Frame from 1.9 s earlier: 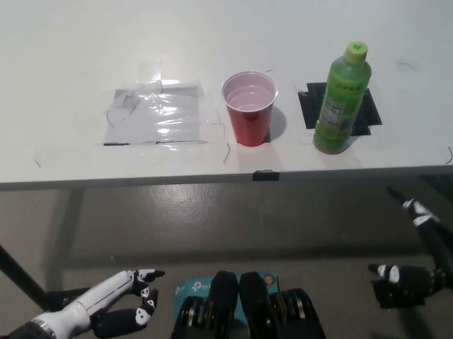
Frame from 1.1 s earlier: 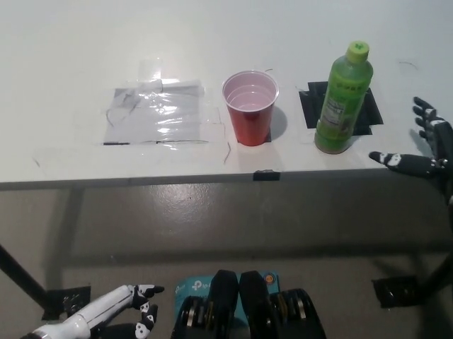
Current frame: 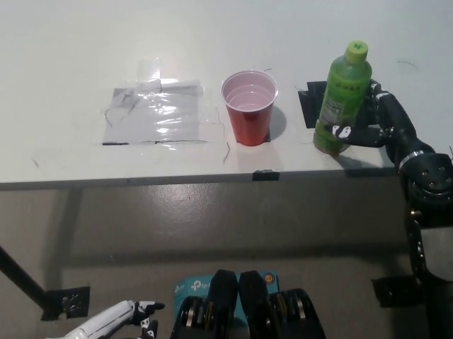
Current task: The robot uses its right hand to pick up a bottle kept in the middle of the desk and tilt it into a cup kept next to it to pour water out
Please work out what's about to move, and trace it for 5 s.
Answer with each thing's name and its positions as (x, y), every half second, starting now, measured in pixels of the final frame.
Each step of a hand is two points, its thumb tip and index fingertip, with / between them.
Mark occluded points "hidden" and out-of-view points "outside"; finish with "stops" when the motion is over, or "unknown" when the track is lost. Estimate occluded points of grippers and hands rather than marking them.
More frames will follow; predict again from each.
green plastic bottle: (343, 100) (329, 99) (328, 99) (358, 95) (366, 67) (366, 66) (345, 70) (324, 64) (315, 56) (310, 43) (316, 43)
left robot hand: (155, 321)/(165, 305) (161, 328)/(171, 314) (166, 337)/(176, 322) (168, 338)/(179, 326) (164, 338)/(174, 329) (160, 338)/(170, 329) (159, 338)/(168, 326) (157, 337)/(168, 323) (157, 337)/(167, 323) (156, 336)/(166, 321) (153, 332)/(164, 318)
right robot hand: (324, 127)/(363, 76) (304, 131)/(344, 79) (306, 130)/(343, 88) (333, 120)/(367, 99) (348, 97)/(380, 72) (361, 96)/(379, 63) (352, 95)/(359, 59) (336, 91)/(336, 53) (339, 82)/(331, 41) (342, 65)/(327, 24) (352, 52)/(331, 16)

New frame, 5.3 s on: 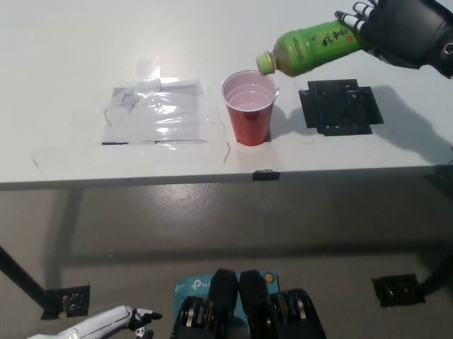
green plastic bottle: (321, 45) (317, 58) (314, 49) (319, 53) (308, 79) (296, 100) (306, 103) (323, 101) (322, 101) (296, 111) (295, 123)
left robot hand: (151, 330)/(162, 316) (151, 329)/(163, 314) (151, 332)/(162, 318) (152, 337)/(163, 325) (154, 338)/(164, 329) outside outside outside outside outside outside
right robot hand: (360, 46)/(335, 13) (357, 56)/(329, 26) (353, 55)/(329, 20) (344, 76)/(336, 38) (313, 108)/(329, 76) (291, 128)/(317, 101) (300, 131)/(326, 104) (316, 128)/(343, 101) (317, 126)/(348, 91) (312, 124)/(347, 65) (326, 119)/(355, 68)

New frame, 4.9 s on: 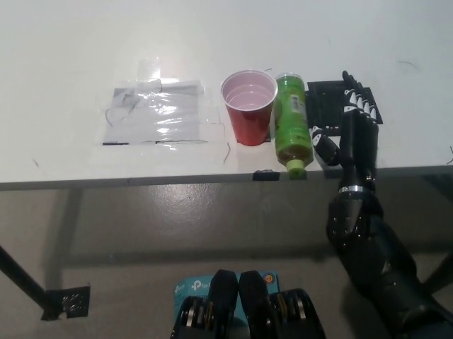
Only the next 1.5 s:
green plastic bottle: (292, 123) (303, 123) (304, 123) (298, 124)
right robot hand: (314, 126)/(345, 71) (361, 100)/(382, 58) (363, 172)/(374, 126) (339, 241)/(335, 203)

